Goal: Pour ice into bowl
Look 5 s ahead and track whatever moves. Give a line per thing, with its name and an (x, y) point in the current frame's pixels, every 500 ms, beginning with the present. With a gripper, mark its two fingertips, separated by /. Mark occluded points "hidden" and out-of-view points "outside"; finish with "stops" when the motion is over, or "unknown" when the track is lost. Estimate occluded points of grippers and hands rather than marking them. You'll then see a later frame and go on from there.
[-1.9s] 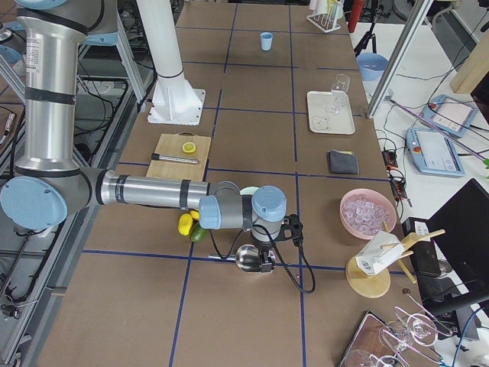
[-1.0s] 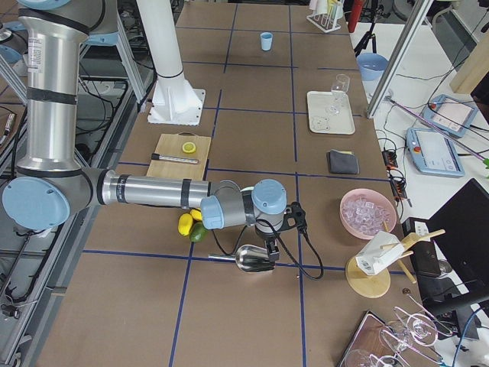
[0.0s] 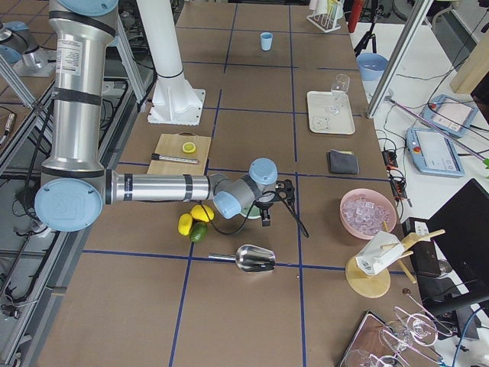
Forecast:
pale green bowl: (252, 205) (260, 183) (269, 161) (275, 139) (272, 117) (268, 95) (266, 79) stops
robot's right gripper: (262, 202)/(265, 223) (259, 213)/(260, 218) (262, 198)/(262, 199) (274, 144)/(274, 145) (270, 99)/(269, 99) (266, 83)/(266, 83) (264, 83)/(264, 85) (278, 84)/(277, 95) (291, 124)/(295, 139) (288, 185)/(297, 204) (259, 235)/(269, 260)

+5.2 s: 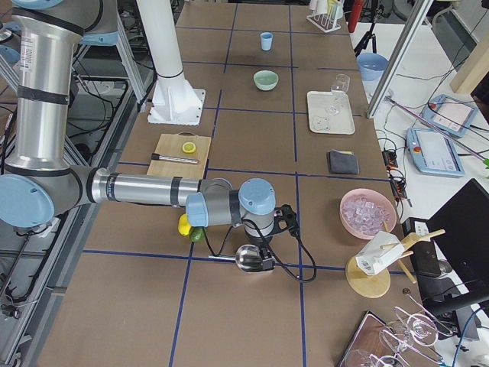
robot's left gripper: outside (290, 10)/(283, 16) (274, 24)/(270, 30) (266, 27)/(263, 34) (260, 33)/(258, 41) (261, 36)/(259, 43) (265, 36)/(265, 43) (268, 38)/(268, 45) (269, 40)/(269, 47) stops

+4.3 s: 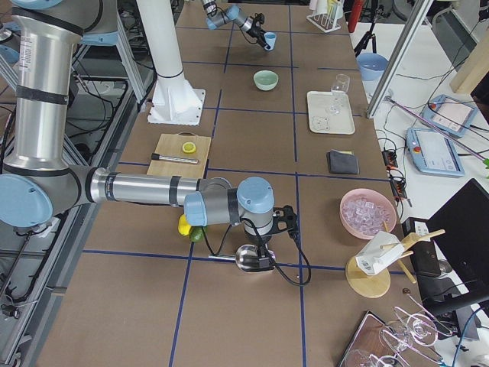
light blue cup: (270, 41) (270, 40) (270, 40) (271, 39) (271, 39) (272, 39) (271, 46) (270, 54) (270, 59) stops
robot's left gripper: (269, 41)/(269, 49) (270, 42)/(270, 49) (270, 43)/(270, 48) (272, 40)/(271, 46) (273, 41)/(270, 46) (275, 40)/(271, 47) (280, 46)/(275, 56) (278, 51)/(273, 61) (276, 58)/(270, 67) stops

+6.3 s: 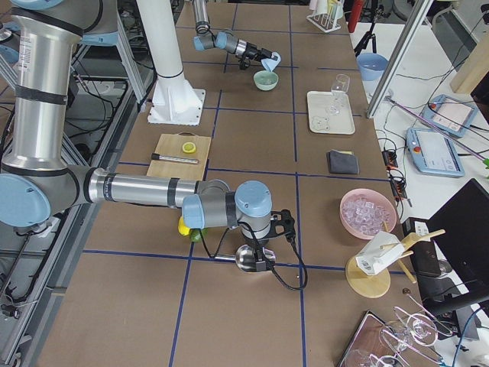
light blue cup: (270, 61) (270, 59) (266, 57) (264, 55) (261, 53) (264, 45) (270, 35) (269, 37) stops
robot's left gripper: (277, 59)/(273, 62) (277, 56)/(274, 60) (273, 53)/(268, 63) (267, 53)/(259, 62) (266, 55)/(259, 60) (269, 45)/(264, 50) (272, 36)/(270, 42) stops

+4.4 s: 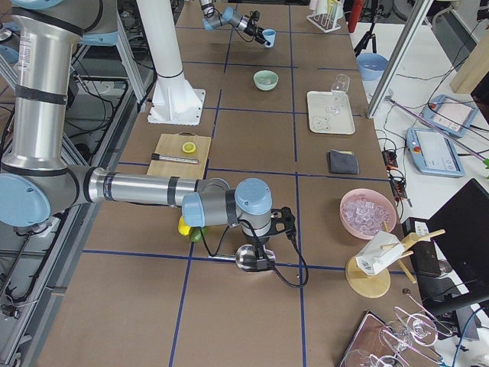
robot's left gripper: (270, 40)/(270, 45) (269, 38)/(268, 45) (269, 35)/(267, 42) (274, 26)/(271, 34) (280, 13)/(275, 23) outside/(279, 3) outside outside stops
robot's right gripper: (256, 236)/(261, 263) (256, 236)/(261, 263) (257, 236)/(262, 262) (259, 228)/(265, 254) (268, 191)/(277, 215) (274, 149)/(281, 170) (268, 123)/(272, 142) (257, 99)/(259, 116) (258, 84)/(259, 98) (266, 81)/(266, 92) (267, 84)/(267, 91)

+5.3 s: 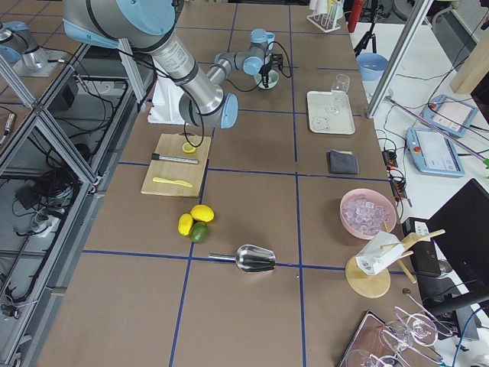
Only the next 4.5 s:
pale green bowl: (267, 79) (274, 96) (281, 114) (275, 142) (264, 175) (257, 194) hidden hidden hidden hidden
robot's right gripper: (266, 87)/(266, 88) (272, 92)/(272, 92) (284, 117)/(284, 117) (277, 166)/(278, 167) (266, 195)/(267, 196) (264, 206)/(264, 207) (267, 205)/(271, 215) (270, 213)/(276, 237) (263, 235)/(268, 263) (260, 239)/(263, 268)

